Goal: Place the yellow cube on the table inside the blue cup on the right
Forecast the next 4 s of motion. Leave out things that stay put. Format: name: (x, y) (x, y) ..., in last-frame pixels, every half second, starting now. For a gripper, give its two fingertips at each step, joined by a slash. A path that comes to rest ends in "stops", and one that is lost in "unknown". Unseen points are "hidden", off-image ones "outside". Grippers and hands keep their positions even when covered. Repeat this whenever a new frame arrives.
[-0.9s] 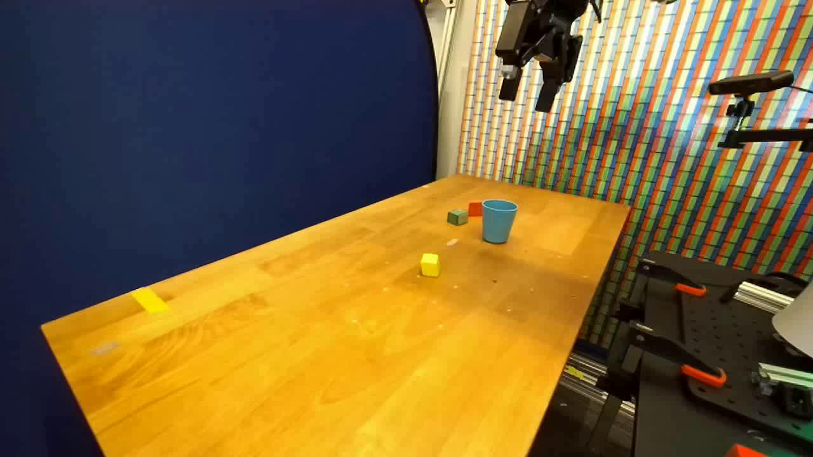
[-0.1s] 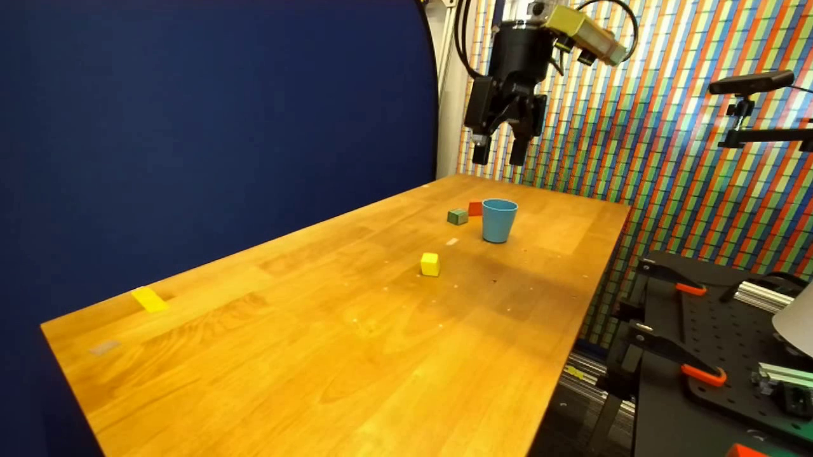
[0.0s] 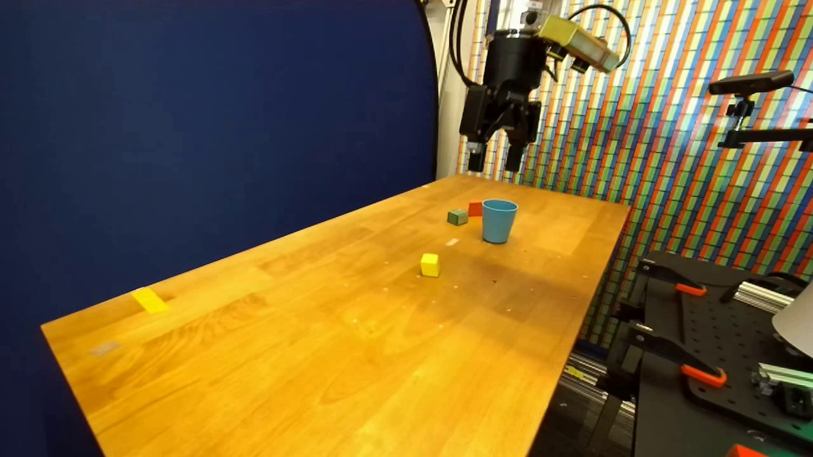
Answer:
yellow cube: (429, 265) (429, 265) (429, 265) (429, 265) (429, 265) (429, 263) (432, 227) (460, 169) (497, 183)
gripper: (510, 171)/(477, 172) (473, 208)/(440, 214) (461, 228)/(429, 237) (448, 239)/(418, 249) (446, 253)/(417, 264) (439, 268)/(424, 274) (437, 229)/(422, 234) (469, 173)/(453, 175) (510, 188)/(494, 191)

